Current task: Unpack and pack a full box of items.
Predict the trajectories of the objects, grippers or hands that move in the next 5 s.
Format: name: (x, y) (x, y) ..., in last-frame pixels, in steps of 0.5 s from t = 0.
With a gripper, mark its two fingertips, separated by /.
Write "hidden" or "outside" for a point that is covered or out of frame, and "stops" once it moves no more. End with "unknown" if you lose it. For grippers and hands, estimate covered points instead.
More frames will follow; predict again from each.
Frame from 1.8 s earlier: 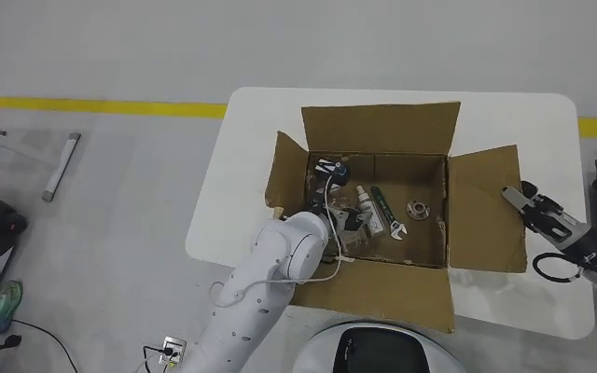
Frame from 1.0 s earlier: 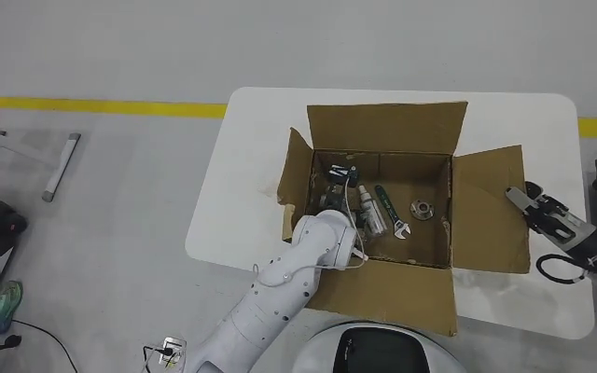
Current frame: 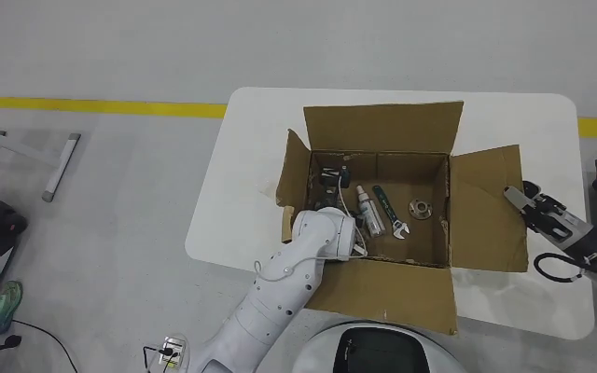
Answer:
cardboard box: (388, 213) (396, 210) (403, 208) (410, 206) (415, 204) (420, 202) (419, 203) (418, 203) (417, 203) (415, 203) (410, 204)
clear plastic bottle: (349, 223) (358, 213) (367, 202) (366, 188) (324, 160) (282, 131) (266, 166) (259, 202) (270, 214) (274, 218) (271, 222)
small white spray bottle: (369, 212) (375, 211) (381, 211) (386, 211) (392, 210) (397, 209) (396, 209) (395, 210) (394, 210) (392, 210) (387, 212)
green-handled adjustable wrench: (391, 213) (397, 212) (403, 211) (408, 210) (413, 209) (417, 208) (416, 208) (415, 208) (414, 208) (412, 208) (409, 209)
round metal flange: (420, 209) (426, 207) (432, 205) (437, 203) (442, 202) (447, 200) (445, 201) (444, 201) (443, 201) (441, 201) (437, 201)
robot's left gripper: (313, 211)/(366, 220) (317, 214)/(357, 220) (345, 201)/(374, 207) (340, 165)/(374, 169) (294, 141)/(328, 141) (249, 123)/(283, 117) (205, 135)/(238, 129) (233, 189)/(262, 193) (255, 199)/(281, 205) (242, 187)/(296, 198) (264, 140)/(336, 160)
robot's right gripper: (503, 188)/(503, 188) (502, 189)/(502, 189) (518, 177)/(518, 177) (532, 170)/(532, 170) (544, 165)/(544, 165) (542, 166)/(543, 166) (538, 168)/(538, 168) (538, 170)/(538, 169) (536, 170)/(537, 170) (535, 169)/(535, 169) (528, 170)/(528, 170)

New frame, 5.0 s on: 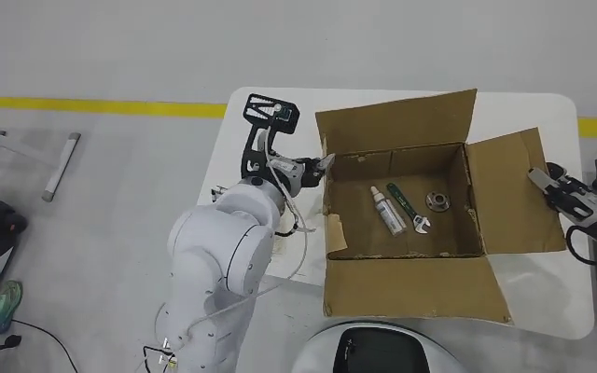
small white spray bottle: (387, 212) (389, 210) (386, 210) (394, 209) (401, 208) (398, 209) (397, 209) (397, 209) (397, 209) (397, 209) (406, 191)
robot's left gripper: (264, 140)/(336, 160) (252, 152)/(317, 173) (234, 164)/(296, 177) (234, 158)/(299, 169) (228, 152)/(296, 160) (222, 152)/(290, 158) stops
robot's right gripper: (528, 170)/(528, 170) (530, 172)/(530, 172) (526, 177)/(527, 177) (544, 163)/(546, 162) (511, 185)/(562, 136) (417, 213)/(440, 189) (423, 201)/(423, 201) (407, 192)/(408, 191) (397, 202)/(399, 201) (385, 212)/(406, 200) (387, 209)/(397, 202)

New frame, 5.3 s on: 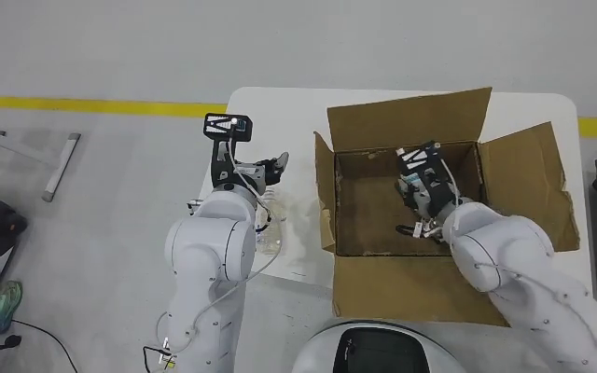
cardboard box: (420, 202) (420, 202) (419, 203) (416, 203) (414, 202) (405, 196) (400, 193) stops
small white spray bottle: (411, 180) (569, 177) (572, 220) (547, 245) (541, 249) (542, 252) stops
green-handled adjustable wrench: hidden (417, 208) (417, 208) (416, 209) (414, 208) (405, 203) (400, 200) (400, 200) (400, 200) hidden hidden
round metal flange: hidden (444, 201) (444, 202) (444, 203) (442, 202) (432, 196) (426, 193) hidden hidden hidden hidden
robot's right gripper: (402, 181)/(415, 175) (552, 172)/(572, 171) (555, 217)/(575, 218) (535, 247)/(552, 247) (519, 247)/(561, 247) (563, 187)/outside (464, 164)/(518, 139) (387, 191)/(414, 177) (383, 195)/(408, 182) (384, 200)/(407, 188) (394, 196)/(396, 195)

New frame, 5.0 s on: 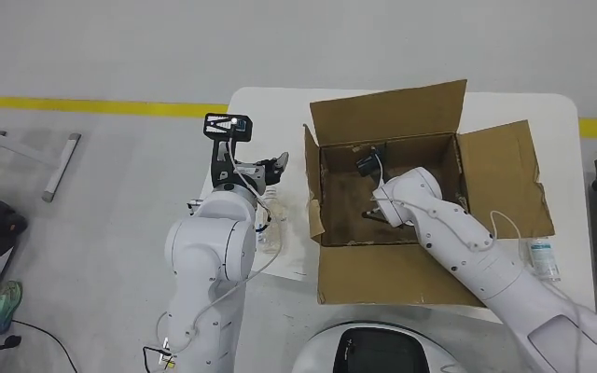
small white spray bottle: (543, 254) (543, 255) hidden (542, 255) (542, 255) (540, 254) (534, 253) (525, 253) stops
green-handled adjustable wrench: hidden hidden (457, 156) hidden (595, 261) (580, 267) (570, 271) stops
robot's right gripper: (394, 196)/(396, 195) (392, 187)/(393, 186) (445, 146)/(447, 146) (591, 148)/(594, 148) outside (570, 260)/(578, 261) (577, 231)/outside (560, 133)/(561, 132) (425, 182)/(426, 182) (397, 200)/(423, 184) (384, 209)/(438, 177)

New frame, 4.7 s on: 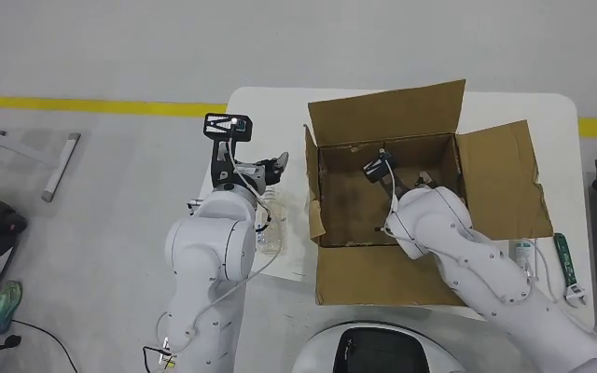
robot's right gripper: (388, 207)/(433, 179) (384, 209)/(438, 177) (391, 204)/(445, 174) (398, 206)/(439, 183) (404, 202)/(445, 182) (408, 200)/(440, 185) (402, 200)/(421, 190) (406, 199)/(431, 187) (401, 201)/(427, 188) (401, 201)/(427, 188) (406, 201)/(422, 193)

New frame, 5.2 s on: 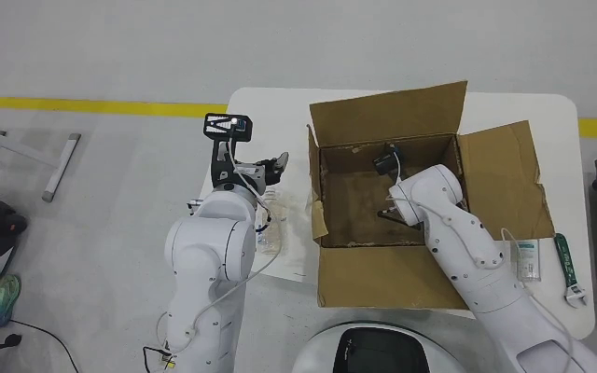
round metal flange: hidden hidden hidden (466, 184) (524, 173) (583, 163) (594, 161) (594, 161) (594, 161) (586, 168) (552, 194)
robot's right gripper: (410, 199)/(418, 195) (413, 192)/(422, 188) (454, 190)/(466, 187) (454, 178)/(466, 175) (541, 131)/(558, 132) outside outside outside outside outside (568, 156)/outside

